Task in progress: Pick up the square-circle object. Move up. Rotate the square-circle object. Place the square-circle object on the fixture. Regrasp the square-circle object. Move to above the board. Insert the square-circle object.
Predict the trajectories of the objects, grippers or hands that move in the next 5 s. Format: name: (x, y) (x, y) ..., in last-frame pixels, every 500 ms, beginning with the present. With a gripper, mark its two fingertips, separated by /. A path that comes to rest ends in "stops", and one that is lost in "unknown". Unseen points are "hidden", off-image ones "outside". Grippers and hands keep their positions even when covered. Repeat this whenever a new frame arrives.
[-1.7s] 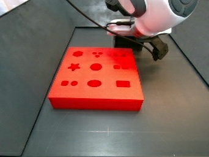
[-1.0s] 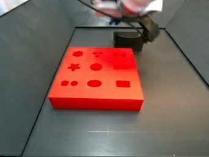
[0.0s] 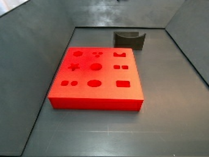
blue two-pronged square-circle peg: hidden hidden (96, 0) (93, 0) stops

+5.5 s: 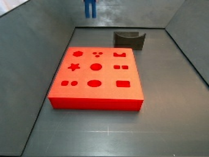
blue two-pronged square-circle peg: (90, 3) (91, 17) (91, 31) (92, 35) stops
gripper: (86, 2)/(96, 2) (87, 19)/(97, 19) (88, 31)/(97, 31) (83, 32)/(103, 32) (81, 17)/(102, 17) (81, 19)/(101, 17) (82, 21)/(100, 16) (85, 22)/(97, 15) (89, 22)/(93, 14) (93, 22)/(90, 14) (97, 22)/(87, 15)

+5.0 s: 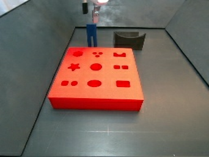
blue two-pronged square-circle peg: (92, 35) (92, 35) (92, 35) (92, 35) (92, 35) (91, 29) (90, 18) (89, 7) hidden hidden hidden
gripper: (97, 22)/(87, 15) (99, 21)/(84, 16) (101, 19)/(82, 17) (102, 18)/(81, 18) (101, 27)/(81, 26) (96, 35)/(87, 35) (95, 24)/(86, 23) (95, 8)/(85, 8) outside outside outside

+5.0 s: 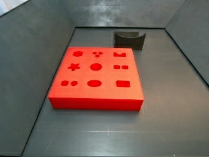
blue two-pronged square-circle peg: hidden hidden (101, 0) (98, 0) (92, 5) (86, 20) (79, 42) (70, 56) (63, 65) (65, 67) (68, 74)
gripper: outside outside outside outside outside (96, 21)/(78, 21) (89, 48)/(72, 48) (81, 59)/(65, 59) (72, 68)/(56, 68) (73, 68)/(57, 69) (78, 77)/(63, 77)

